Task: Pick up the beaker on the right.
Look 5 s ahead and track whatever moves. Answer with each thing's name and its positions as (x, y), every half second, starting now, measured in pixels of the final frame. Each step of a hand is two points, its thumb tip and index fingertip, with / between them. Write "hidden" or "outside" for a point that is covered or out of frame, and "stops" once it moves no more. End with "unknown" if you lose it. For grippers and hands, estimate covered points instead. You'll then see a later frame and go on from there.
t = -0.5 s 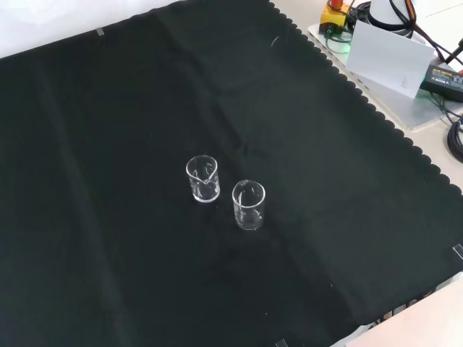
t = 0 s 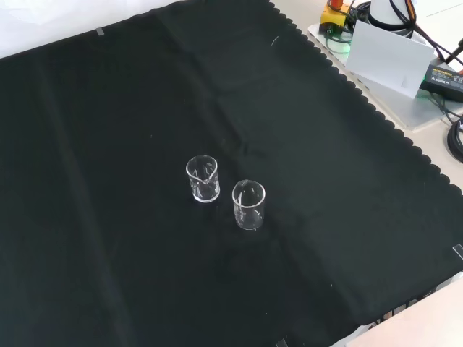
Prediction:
white and black robot hand: outside outside outside outside (204, 23)/(164, 22) (196, 58)/(152, 55) (204, 88)/(150, 86) (210, 116)/(154, 121) (217, 131)/(159, 143) (223, 140)/(165, 155) (225, 148)/(168, 163)

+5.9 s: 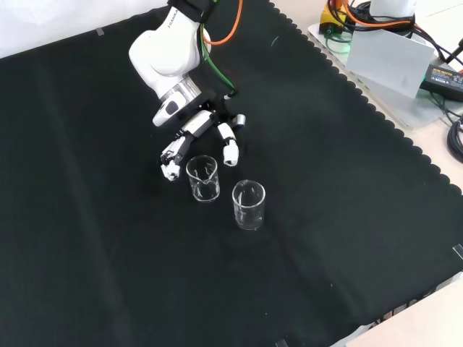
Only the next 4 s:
clear glass beaker: (203, 179) (203, 179) (203, 179) (204, 179) (205, 179) (209, 179) (211, 175) (209, 159) (208, 145)
white and black robot hand: (230, 164)/(173, 179) (231, 168)/(174, 183) (231, 172)/(175, 187) (231, 176)/(176, 192) (231, 179)/(176, 195) (232, 182)/(188, 195) (232, 181)/(196, 192) (232, 165)/(194, 173) (232, 153)/(192, 159)

